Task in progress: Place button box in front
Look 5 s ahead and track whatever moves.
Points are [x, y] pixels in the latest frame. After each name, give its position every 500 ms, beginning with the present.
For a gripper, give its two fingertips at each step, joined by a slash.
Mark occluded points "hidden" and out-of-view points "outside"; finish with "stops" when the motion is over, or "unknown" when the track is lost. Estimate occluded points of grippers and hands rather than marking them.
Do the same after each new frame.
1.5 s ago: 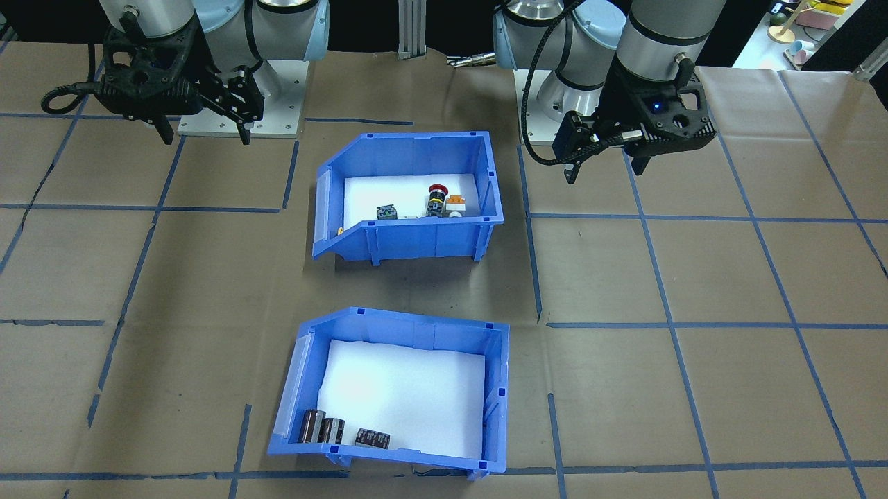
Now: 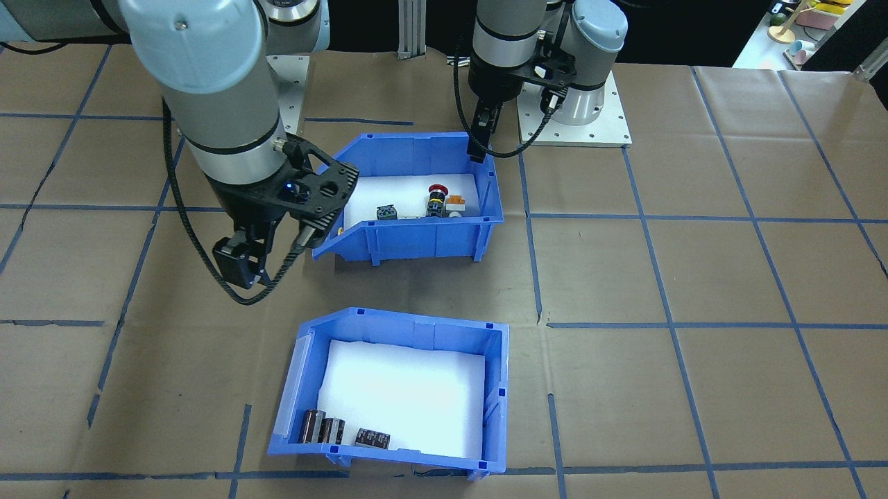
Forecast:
blue bin with push buttons: [409, 197] [409, 197] [409, 197] [409, 195] [409, 193] [420, 192] [433, 190] [453, 228] [468, 277] [445, 347] [437, 365]
blue bin with black capacitors: [395, 391] [395, 391] [395, 391] [395, 391] [395, 391] [366, 403] [328, 418] [223, 397] [121, 362] [117, 294] [123, 283]
robot's left gripper: [491, 117]/[477, 159] [438, 112]/[437, 151] [432, 126]/[436, 162] [426, 141]/[428, 163] [420, 151]/[420, 152] [415, 142]/[415, 142] [439, 146]/[439, 146] [481, 174]/[481, 174] [486, 225]/[486, 225] [464, 294]/[464, 294] [446, 327]/[446, 330]
robot's right gripper: [301, 220]/[264, 279] [389, 245]/[374, 306] [428, 266]/[421, 324] [429, 304]/[423, 351] [428, 329]/[426, 345] [426, 336]/[425, 344] [378, 347]/[377, 355] [249, 339]/[248, 347] [148, 291]/[146, 298] [142, 230]/[140, 236] [154, 207]/[152, 213]

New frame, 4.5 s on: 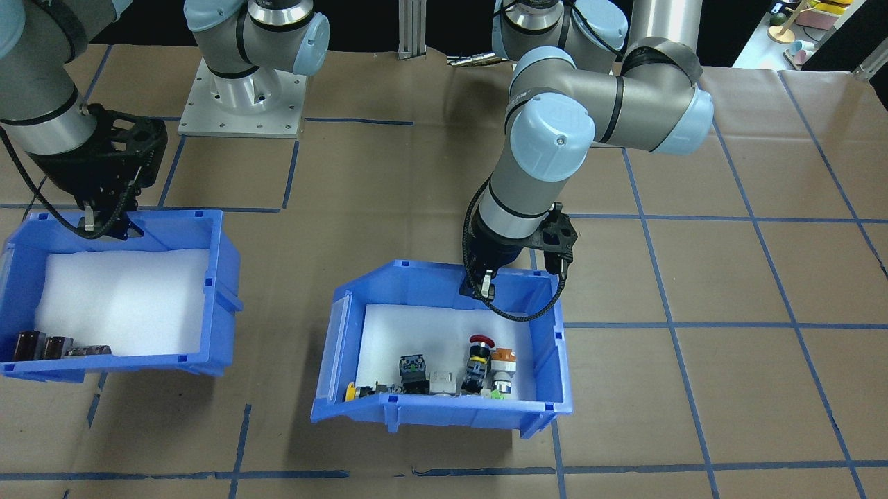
blue bin with push buttons: [445, 347] [437, 365] [429, 383] [425, 392] stops
blue bin with black capacitors: [117, 294] [123, 283] [129, 272] [143, 259] [165, 243] [188, 227] [231, 217] [275, 208] [317, 202] [353, 219] [371, 232]
robot's left gripper: [465, 292]/[465, 293] [446, 327]/[446, 330] [445, 324]/[445, 346] [445, 303]/[447, 355] [483, 257]/[469, 309] [551, 194]/[497, 218] [589, 150]/[521, 143] [606, 160]/[539, 156] [604, 167]/[539, 165] stops
robot's right gripper: [141, 231]/[140, 237] [154, 208]/[152, 213] [156, 206]/[155, 212] [156, 206]/[154, 212] [170, 192]/[168, 198] [209, 171]/[207, 176] [269, 160]/[267, 166] [312, 148]/[311, 154] [353, 159]/[352, 165] [395, 177]/[394, 183] [394, 180]/[393, 198]

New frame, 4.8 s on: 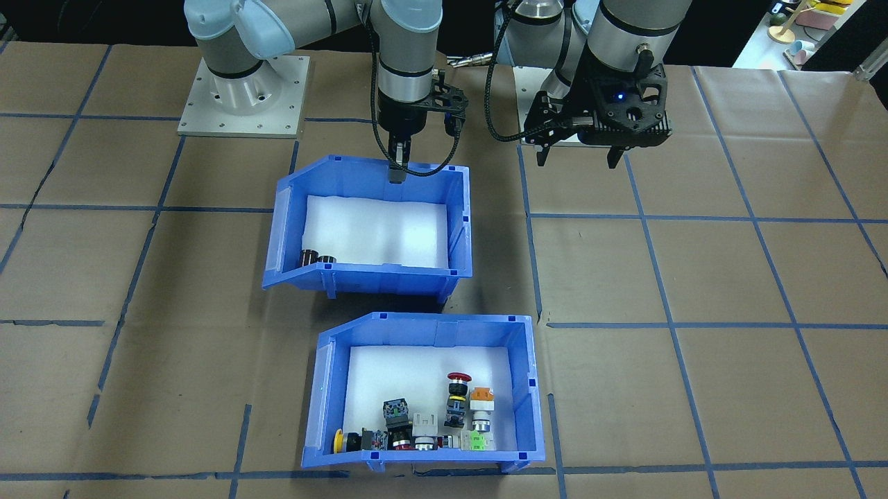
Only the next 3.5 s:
robot's left gripper: [609, 164]/[544, 161] [610, 165]/[545, 163] [625, 167]/[561, 168] [627, 166]/[562, 166] stops
robot's right gripper: [395, 185]/[395, 191] [394, 170]/[393, 203] [390, 161]/[386, 193] [357, 143]/[344, 176] [320, 160]/[285, 193] [285, 147]/[224, 173] [257, 130]/[191, 135] [255, 144]/[192, 140]

